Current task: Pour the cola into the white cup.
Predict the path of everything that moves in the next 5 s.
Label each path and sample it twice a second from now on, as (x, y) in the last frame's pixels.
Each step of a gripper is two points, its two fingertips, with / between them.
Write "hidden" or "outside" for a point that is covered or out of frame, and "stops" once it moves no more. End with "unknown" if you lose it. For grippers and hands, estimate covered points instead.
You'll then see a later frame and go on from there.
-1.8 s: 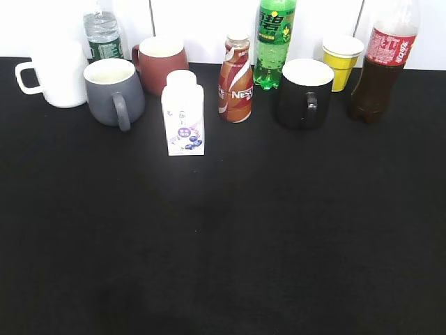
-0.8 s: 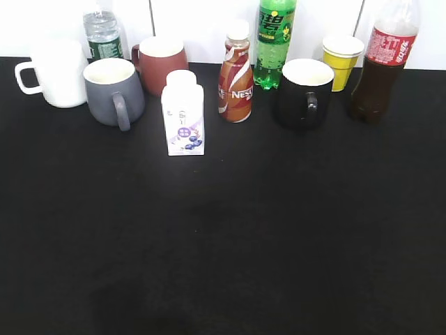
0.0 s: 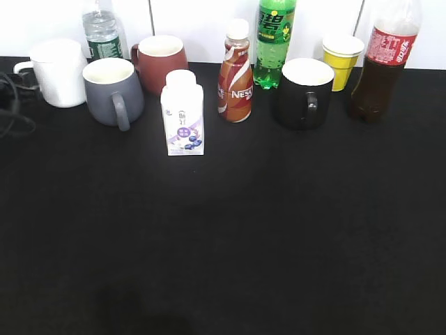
white mug: (58, 74) (45, 73) (47, 93) (72, 123) (89, 129) (89, 129) (89, 130) (100, 136) (110, 142) (117, 150) (117, 151)
cola bottle with red label: (387, 54) (387, 54) (387, 54) (387, 54) (387, 54) (387, 53) (387, 53) (357, 38) (310, 30) (233, 43) (215, 47)
robot's left gripper: (2, 81)/(26, 79) (24, 73)/(27, 73) outside (54, 99)/(58, 100) (55, 99)/(59, 100) (55, 99)/(59, 100) (55, 100)/(59, 101) (55, 98)/(59, 99) (94, 108)/(97, 110) (100, 107)/(103, 109) (97, 120)/(100, 122)
robot's right gripper: outside outside outside outside (381, 88)/(421, 88) (361, 67)/(397, 67) (357, 66)/(380, 65) (379, 52)/(404, 49) (258, 59)/(285, 44) (205, 75)/(228, 53) (220, 59)/(231, 25)

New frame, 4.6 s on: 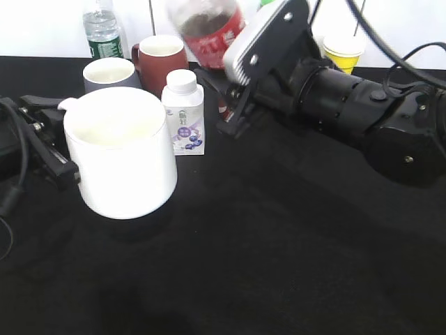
white mug: (118, 151) (117, 151) (116, 151) (116, 151) (115, 142) (104, 128) (88, 109) (73, 91) (61, 77) stops
cola bottle with red label: (218, 45) (214, 47) (210, 49) (207, 51) (207, 43) (248, 21) (286, 24) (325, 26) (359, 29) (381, 35) (387, 43)
robot's left gripper: (100, 108)/(103, 110) (96, 120)/(99, 122) (95, 110)/(98, 112) (95, 112)/(98, 113) (95, 101)/(98, 102) (74, 91)/(78, 92) outside (20, 69)/(23, 69) (12, 77)/(31, 76) (7, 34)/(32, 37) outside/(15, 22)
robot's right gripper: (203, 71)/(224, 46) (222, 53)/(232, 19) (228, 44)/(230, 9) (231, 34)/(232, 0) (228, 43)/(235, 8) (218, 36)/(245, 25) (285, 40)/(315, 34) (312, 50)/(343, 45) (319, 50)/(351, 45) (398, 48)/(426, 49) (348, 65)/(375, 63)

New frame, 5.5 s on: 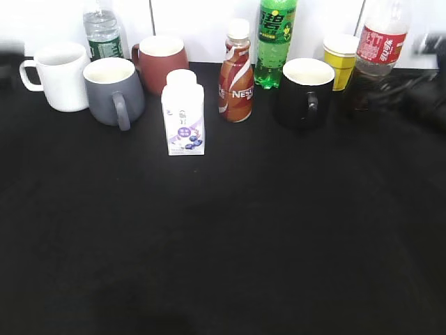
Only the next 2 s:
robot's left gripper: outside/(17, 52) outside outside stops
robot's right gripper: (364, 84)/(400, 83) (398, 184)/(445, 174) outside stops

